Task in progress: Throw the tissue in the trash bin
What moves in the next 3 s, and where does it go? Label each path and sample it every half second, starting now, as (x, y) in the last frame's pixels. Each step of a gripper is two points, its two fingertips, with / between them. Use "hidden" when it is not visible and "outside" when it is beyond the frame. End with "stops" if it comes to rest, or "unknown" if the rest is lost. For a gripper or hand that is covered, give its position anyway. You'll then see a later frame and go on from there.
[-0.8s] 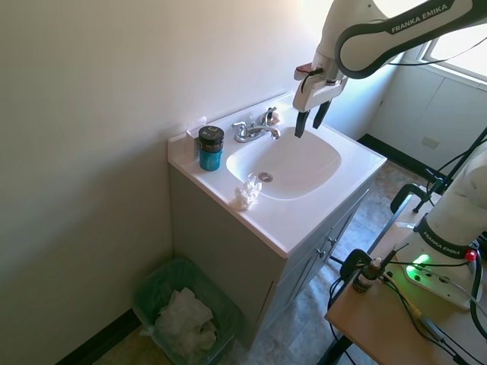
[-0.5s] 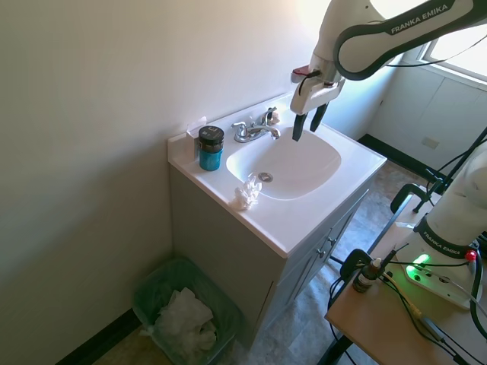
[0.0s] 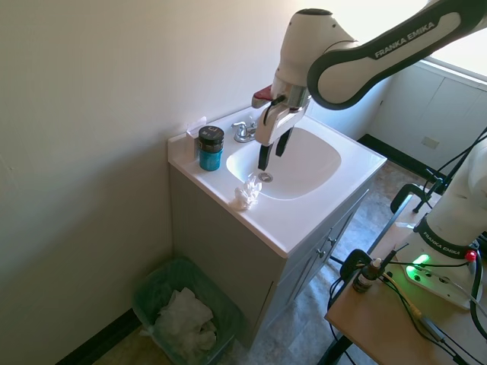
crumpled white tissue: (247, 193) (247, 193) (247, 192) (247, 190) (243, 185) (227, 189) (196, 219)
gripper: (280, 153)/(265, 166) (259, 179)/(244, 195) (258, 186)/(242, 203) (254, 188)/(245, 198) (249, 185)/(245, 188) (228, 189)/(228, 189) (201, 219)/(201, 219)

